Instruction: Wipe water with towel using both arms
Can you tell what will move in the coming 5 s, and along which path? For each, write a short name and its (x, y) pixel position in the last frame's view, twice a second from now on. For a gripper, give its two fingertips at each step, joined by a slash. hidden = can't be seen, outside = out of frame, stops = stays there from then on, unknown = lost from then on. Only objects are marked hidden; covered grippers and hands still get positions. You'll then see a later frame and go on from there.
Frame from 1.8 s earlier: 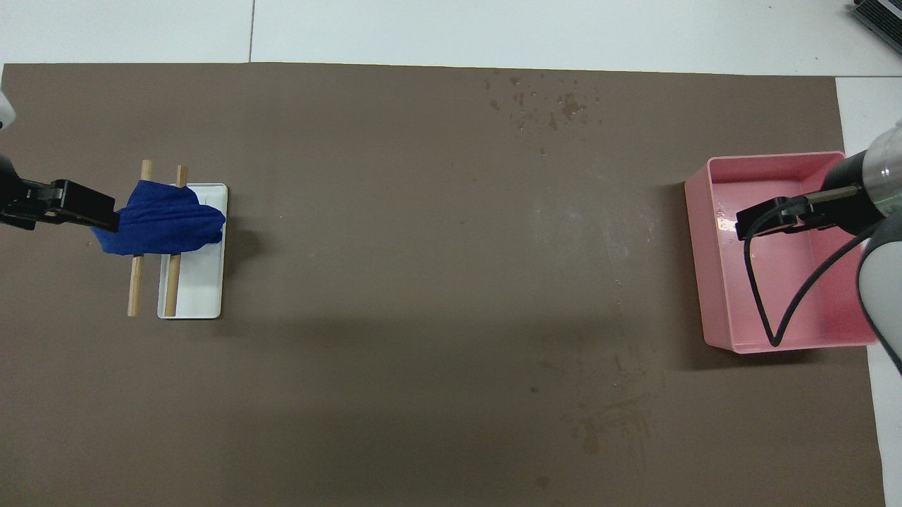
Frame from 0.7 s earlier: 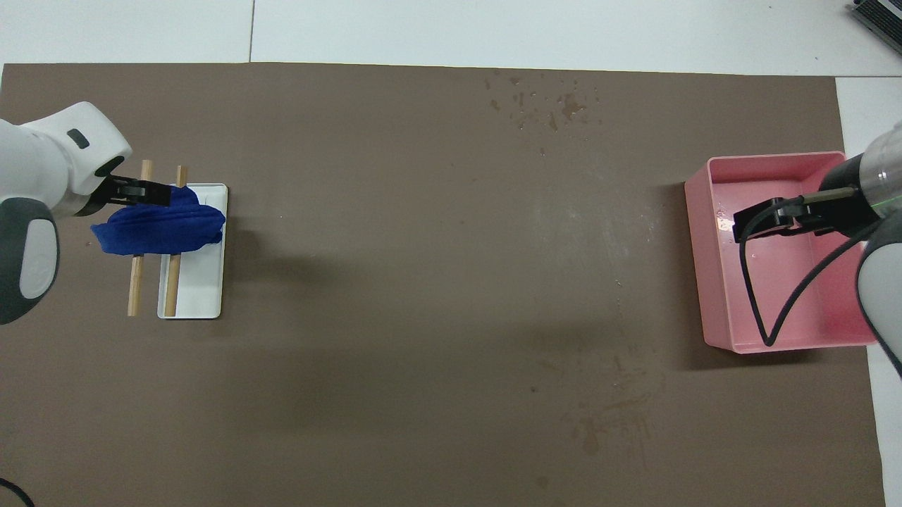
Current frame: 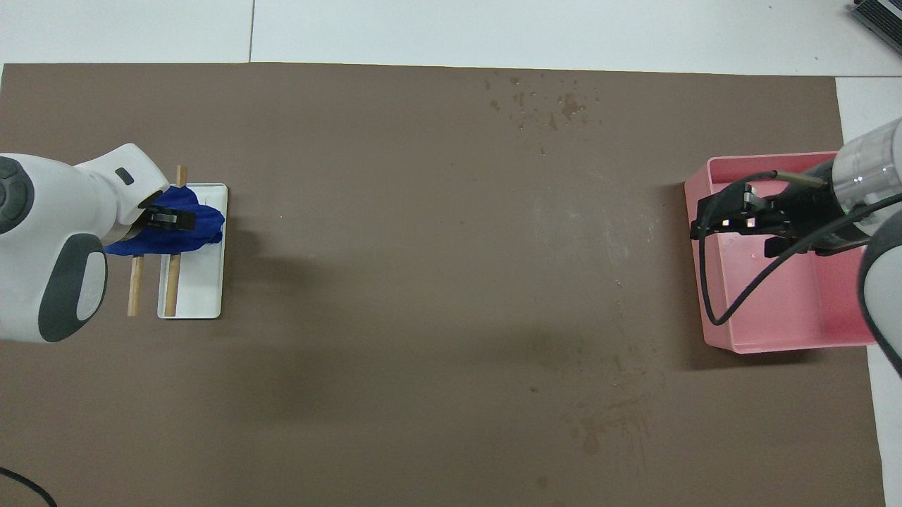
blue towel: (161, 221) (161, 220) (160, 220) (203, 190) (293, 186) (357, 202) (395, 219) (406, 233) (401, 242) (401, 246) (407, 267)
robot's left gripper: (176, 217)/(117, 211) (144, 212)/(123, 210) (136, 210)/(120, 210) (177, 172)/(170, 184) (256, 160)/(257, 177) (344, 192)/(345, 209) (385, 211)/(386, 228) (384, 231)/(385, 249) (382, 239)/(383, 257) (386, 243)/(387, 260) (378, 221)/(373, 278)
robot's right gripper: (759, 250)/(691, 232) (653, 285)/(595, 238) (574, 273)/(543, 208) (528, 252)/(517, 175) (466, 260)/(465, 182) (431, 266)/(434, 189) (409, 277)/(411, 205) (406, 280)/(406, 210) (403, 256)/(401, 231) (406, 254)/(404, 238) (414, 278)/(408, 264)

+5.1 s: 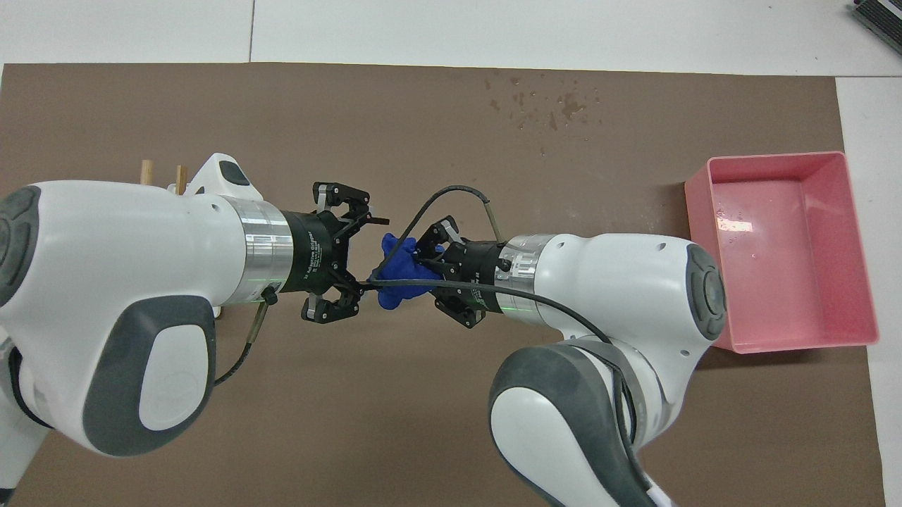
blue towel: (407, 270) (477, 331) (542, 381) (588, 407) (589, 407) (584, 398) (628, 377) (629, 381) (574, 402) (576, 401) (602, 400)
robot's left gripper: (372, 214)/(364, 277) (316, 195)/(270, 244) (208, 234)/(133, 242) (158, 239)/(81, 237) (159, 249)/(83, 247) (133, 251)/(55, 244) (135, 252)/(57, 246) (135, 253)/(57, 246) (135, 253)/(57, 246) (133, 252)/(55, 246) (134, 243)/(56, 241)
robot's right gripper: (417, 283)/(411, 270) (456, 344)/(446, 336) (562, 380)/(549, 378) (607, 432)/(594, 430) (602, 417)/(590, 415) (593, 399)/(581, 397) (661, 370)/(650, 370) (644, 383)/(633, 381) (586, 410)/(575, 406) (550, 415)/(539, 410) (621, 404)/(611, 401)

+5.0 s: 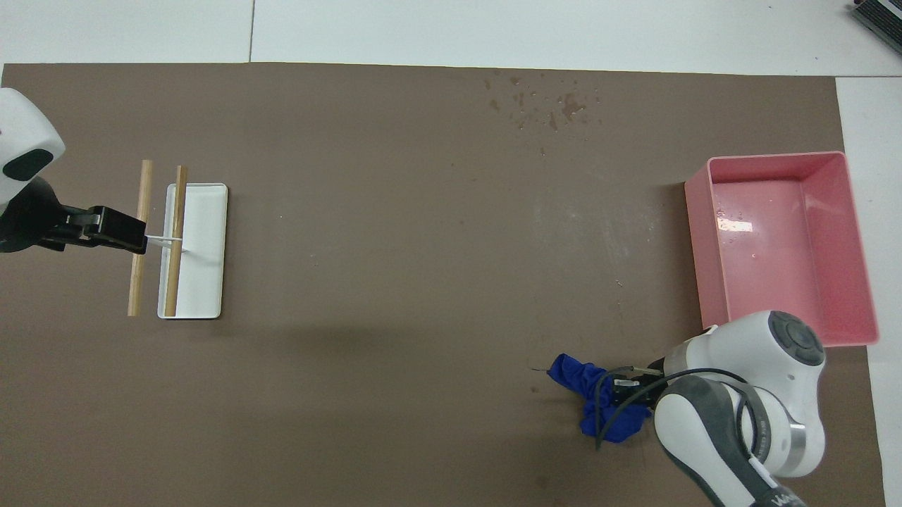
blue towel: (602, 400) (635, 400) (613, 417) (569, 424) (551, 424) (617, 408) (632, 417) (600, 418) (522, 420) (574, 414) (683, 379)
robot's right gripper: (620, 404)/(610, 401) (654, 405)/(644, 403) (624, 431)/(614, 428) (563, 439)/(552, 434) (551, 438)/(540, 433) (636, 414)/(626, 411) (647, 425)/(637, 422) (599, 434)/(590, 429) (528, 434)/(519, 427) (560, 420)/(548, 414) (697, 378)/(682, 375)

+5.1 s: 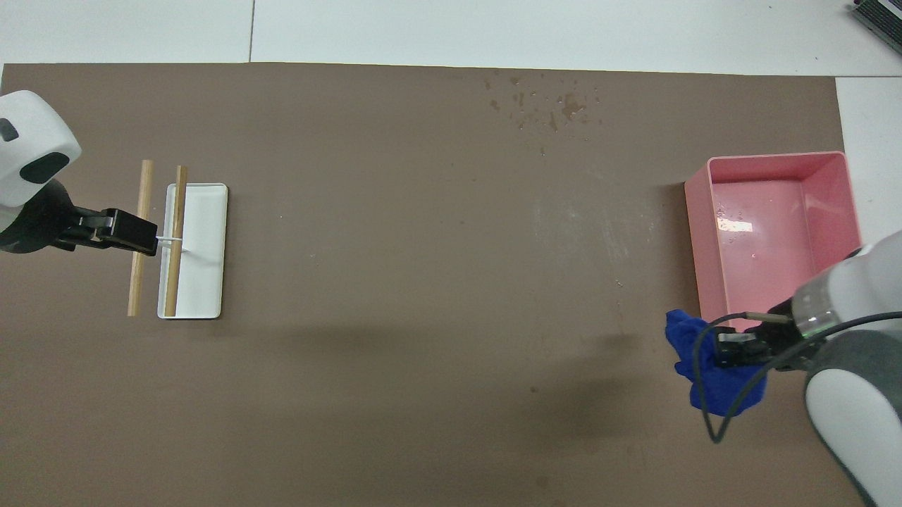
blue towel: (717, 366) (802, 323) (833, 264) (794, 261) (764, 268) stops
robot's right gripper: (742, 363)/(726, 361) (825, 309)/(810, 312) (861, 262)/(847, 267) (825, 253)/(809, 260) (862, 223)/(805, 247) outside/(861, 251) (886, 229)/(805, 245) (884, 212)/(805, 228) (881, 214)/(802, 225) (882, 216)/(802, 226) (876, 225)/(794, 233)

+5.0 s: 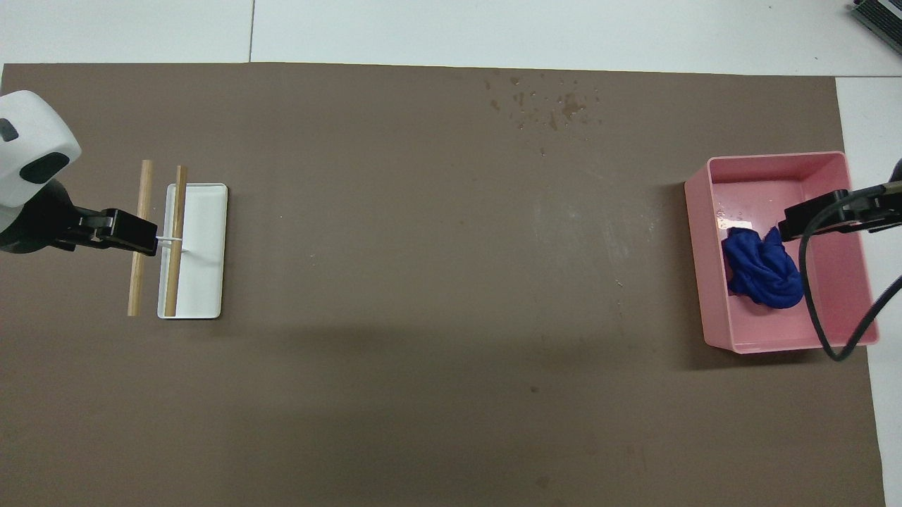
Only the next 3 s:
robot's right gripper: (876, 225)/(794, 232) (881, 239)/(797, 247) (881, 262)/(798, 269) (871, 257)/(789, 265) (872, 246)/(790, 253) stops

